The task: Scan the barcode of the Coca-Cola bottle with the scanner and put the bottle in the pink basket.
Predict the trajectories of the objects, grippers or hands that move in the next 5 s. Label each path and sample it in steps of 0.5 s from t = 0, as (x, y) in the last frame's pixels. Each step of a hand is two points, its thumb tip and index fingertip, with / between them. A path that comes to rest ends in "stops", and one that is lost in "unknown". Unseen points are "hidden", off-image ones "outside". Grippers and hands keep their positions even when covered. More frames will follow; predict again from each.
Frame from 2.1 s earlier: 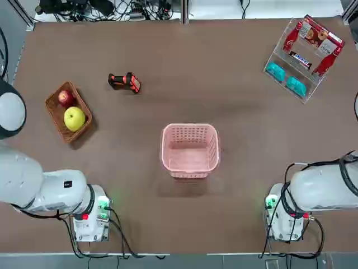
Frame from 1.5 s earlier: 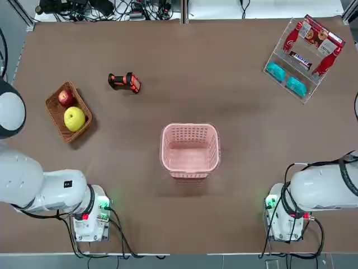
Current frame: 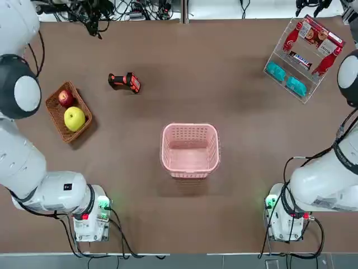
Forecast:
orange and black barcode scanner: (125, 82) (125, 82) (125, 82) (125, 82) (125, 82) (125, 82) (125, 82) (125, 82) (126, 82) (125, 80) (123, 75)
left robot hand: (101, 38)/(107, 24) (113, 51)/(119, 35) (118, 64)/(124, 51) (119, 76)/(126, 64) (118, 83)/(124, 73) (117, 85)/(124, 74) (118, 86)/(124, 75) (119, 87)/(126, 77) (120, 86)/(127, 78) (120, 84)/(127, 76) (118, 78)/(124, 71)
right robot hand: (315, 15)/(297, 15) (309, 22)/(293, 21) (305, 31)/(291, 30) (303, 33)/(290, 32) (303, 33)/(290, 32) (304, 32)/(291, 31) (304, 31)/(293, 30) (303, 31)/(293, 29) (302, 30)/(294, 28) stops

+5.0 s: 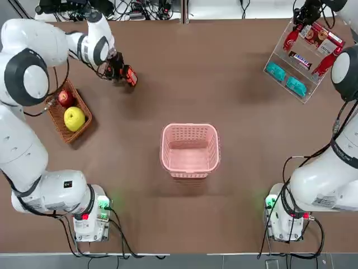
orange and black barcode scanner: (123, 75) (130, 62) (136, 57) (142, 53) (148, 50) (152, 46) (154, 46) stops
red Coca-Cola bottle: (291, 38) (294, 28) (268, 34) (235, 44) (202, 54) (187, 60) (182, 58) (182, 57) (182, 55) (183, 53) (186, 50)
left robot hand: (118, 78)/(124, 71) (124, 67)/(132, 58) (130, 63)/(138, 53) (136, 60)/(143, 49) (142, 57)/(149, 45) (145, 54)/(153, 42) (147, 54)/(154, 41) stops
right robot hand: (302, 29)/(295, 26) (306, 16)/(300, 14) (281, 22)/(275, 19) (248, 33)/(242, 29) (216, 44)/(210, 39) (203, 52)/(197, 47) (198, 51)/(192, 46) (198, 50)/(192, 44) (199, 49)/(192, 43) (200, 47)/(194, 41) (203, 44)/(197, 38)

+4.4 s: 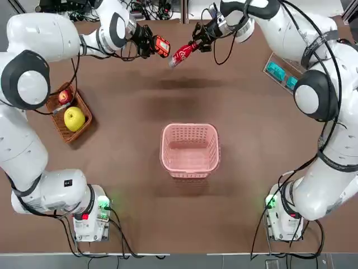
orange and black barcode scanner: (156, 46) (156, 46) (156, 46) (152, 54) (134, 68) (127, 71) (126, 76) (125, 80) stops
red Coca-Cola bottle: (183, 54) (186, 50) (189, 47) (199, 41) (215, 64) (206, 99) (195, 121) (192, 135) (192, 141) (192, 144) (191, 146)
left robot hand: (148, 54)/(156, 41) (148, 54)/(156, 41) (148, 54)/(156, 41) (144, 61)/(152, 49) (127, 73)/(134, 63) (121, 77)/(128, 67) (120, 81)/(127, 72) (118, 84)/(126, 74) (117, 82)/(126, 70) (107, 71)/(119, 58) (86, 52)/(102, 43)
right robot hand: (199, 48)/(193, 42) (202, 45)/(196, 39) (205, 42)/(199, 36) (215, 34)/(209, 29) (230, 49)/(223, 47) (216, 81)/(209, 79) (203, 106)/(196, 104) (198, 121)/(191, 120) (198, 128)/(190, 128) (196, 133)/(189, 133) (197, 133)/(188, 134)

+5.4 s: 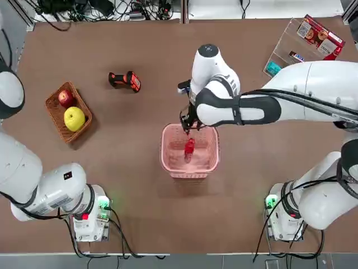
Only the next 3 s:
right robot hand: (199, 129)/(186, 132) (217, 78)/(201, 81) (264, 29)/(245, 28) (306, 7)/(284, 4) (325, 5)/(302, 2) stops

